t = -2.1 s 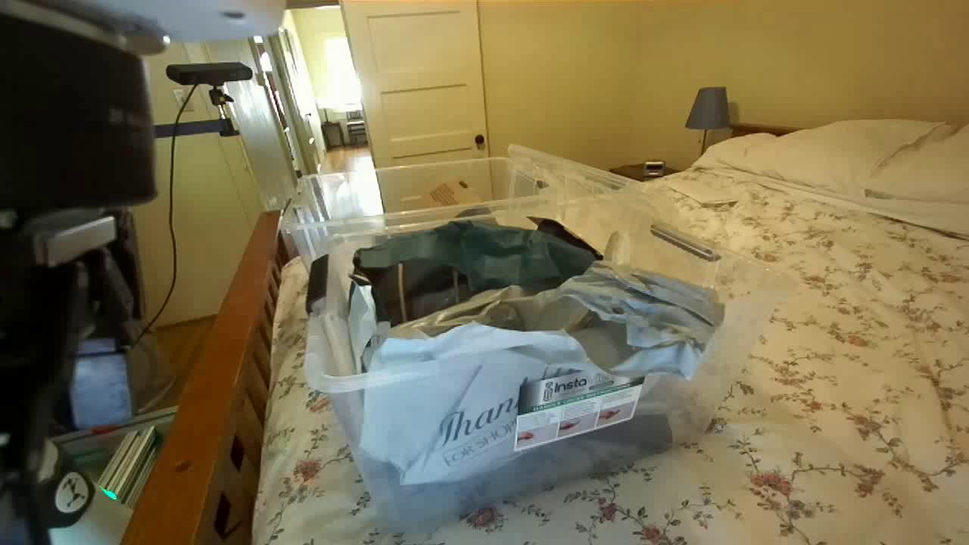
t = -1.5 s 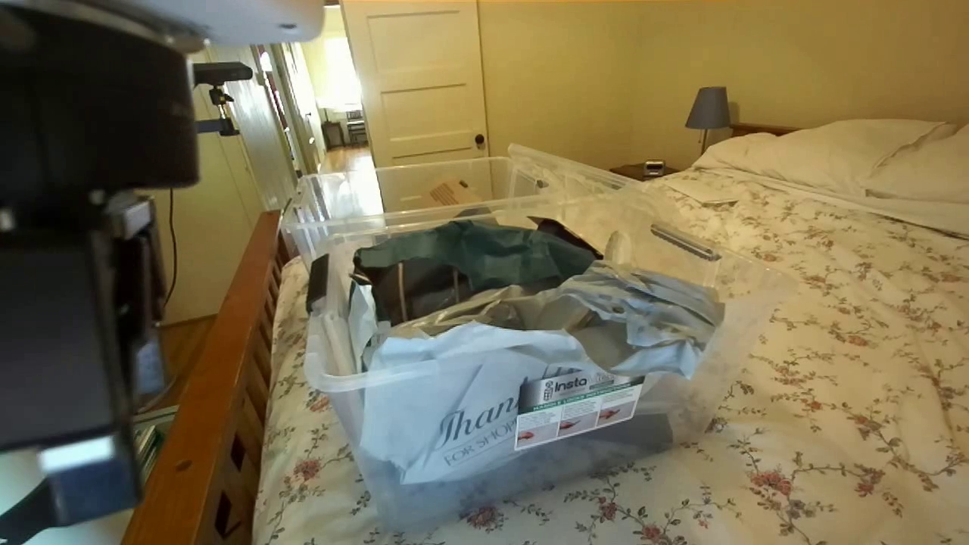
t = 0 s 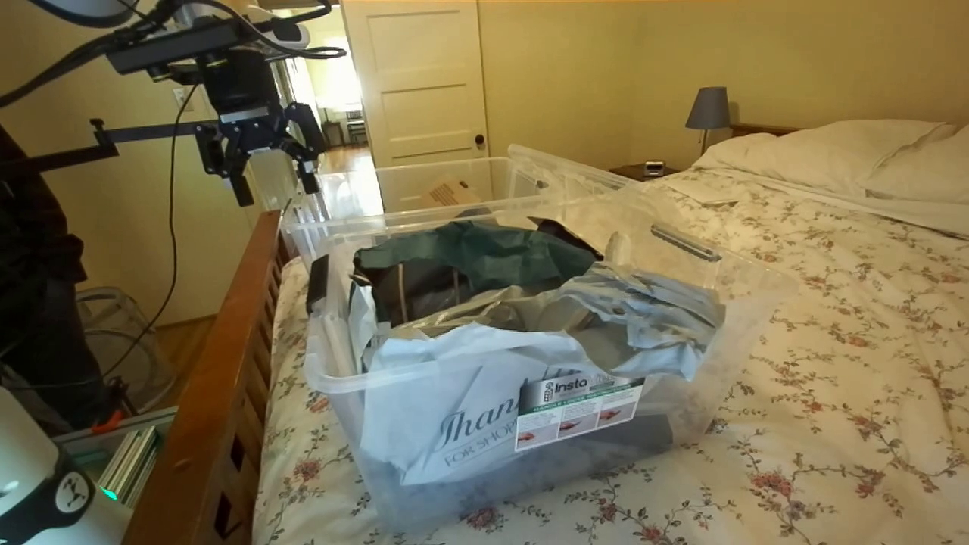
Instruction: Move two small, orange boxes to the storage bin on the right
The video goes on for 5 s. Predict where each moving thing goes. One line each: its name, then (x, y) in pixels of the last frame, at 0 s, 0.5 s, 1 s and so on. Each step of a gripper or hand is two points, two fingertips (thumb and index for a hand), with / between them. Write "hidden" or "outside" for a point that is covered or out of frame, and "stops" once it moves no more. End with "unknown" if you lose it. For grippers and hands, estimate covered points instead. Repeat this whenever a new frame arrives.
human hand: outside outside (19, 198)/(49, 206) (4, 206)/(28, 220) (3, 232)/(21, 247) (6, 253)/(21, 269) (25, 252)/(44, 273) (32, 256)/(42, 279) (50, 262)/(60, 283) (46, 260)/(55, 280) (42, 260)/(51, 280)
gripper: (313, 192)/(254, 204) (336, 158)/(289, 178) (337, 175)/(298, 193) (386, 186)/(352, 199) (404, 189)/(368, 200) (408, 214)/(370, 222) (405, 238)/(366, 244) (406, 252)/(381, 255) (415, 250)/(388, 254) (408, 260)/(383, 262) (397, 267)/(386, 268)

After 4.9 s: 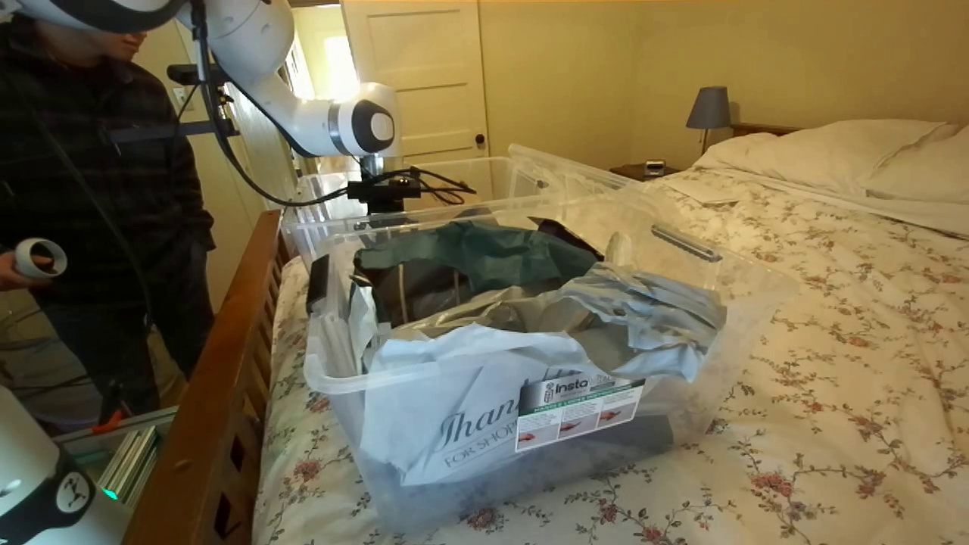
small yellow-orange box with white label: hidden (392, 235) (395, 185) (421, 155) (440, 188) (400, 205) (365, 189) (356, 187) (369, 217) (367, 240) (357, 271)
gripper: (399, 266)/(385, 267) (397, 248)/(393, 249) (392, 165)/(390, 166) (410, 117)/(408, 118) (444, 160)/(443, 161) (381, 197)/(379, 198) (361, 131)/(359, 132) (358, 179)/(357, 179) (371, 194)/(369, 195) (366, 221)/(365, 221) (365, 262)/(362, 260)

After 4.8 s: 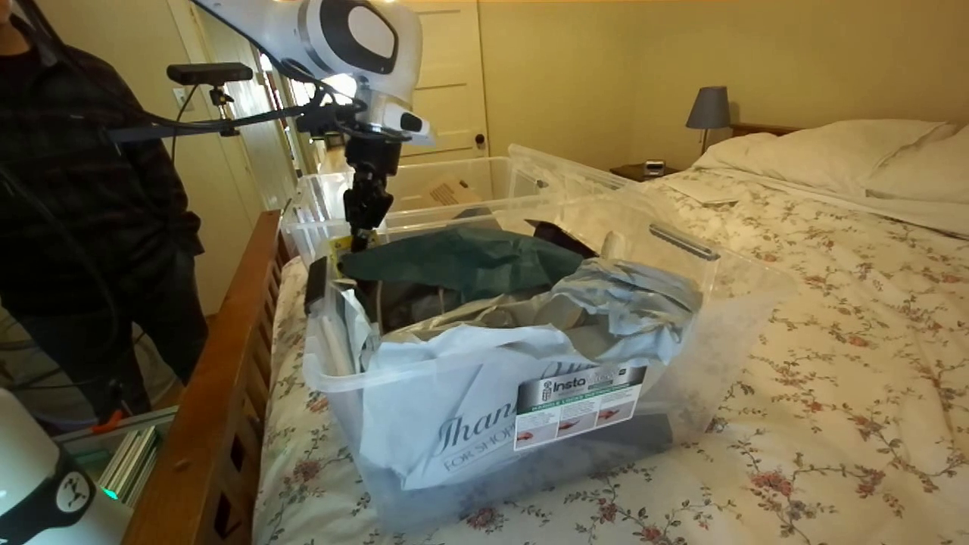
human hand: outside outside outside (88, 215)/(115, 233) (68, 253)/(85, 274) (48, 230)/(68, 254) (80, 238)/(101, 257) (81, 239)/(102, 257) (73, 242)/(92, 260) (23, 161)/(37, 184) (24, 183)/(44, 207)
gripper: (359, 253)/(358, 253) (391, 251)/(379, 249) (385, 154)/(357, 165) (386, 171)/(354, 179) (417, 216)/(383, 219) (433, 228)/(396, 228) (436, 232)/(398, 232) (438, 261)/(401, 262) (437, 266)/(410, 267) (431, 256)/(423, 257) (428, 204)/(423, 205)

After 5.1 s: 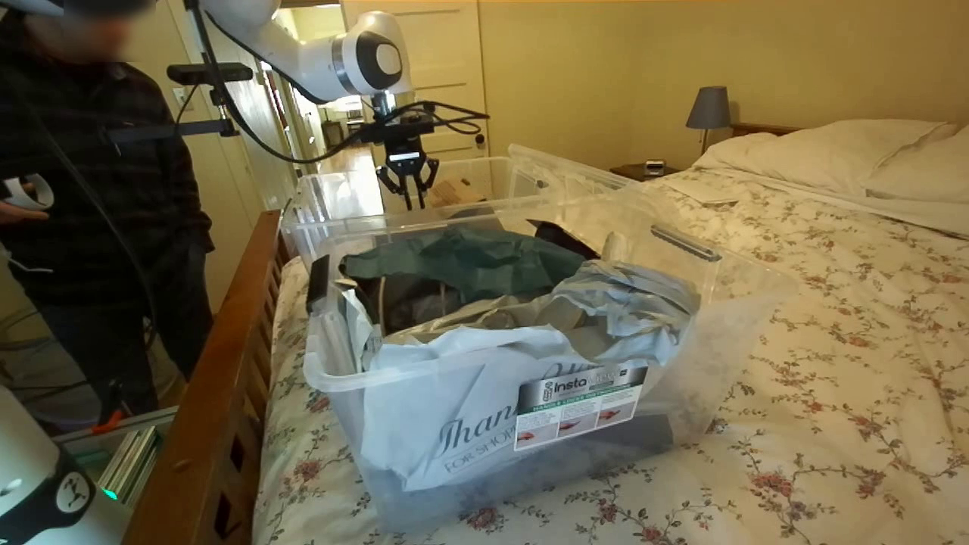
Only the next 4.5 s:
small orange box: hidden hidden hidden hidden hidden hidden (408, 215) (400, 182) (425, 203) hidden
human hand: (26, 191)/(47, 215) (33, 192)/(51, 219) (35, 211)/(44, 230) (36, 208)/(47, 226) (38, 213)/(48, 233) outside outside outside outside outside
gripper: (423, 209)/(412, 211) (417, 230)/(386, 232) (433, 240)/(396, 247) (437, 263)/(402, 270) (436, 265)/(410, 270) (432, 262)/(413, 265) (411, 205)/(392, 211) (388, 164)/(373, 177) (413, 198)/(402, 211) (413, 212)/(399, 225)

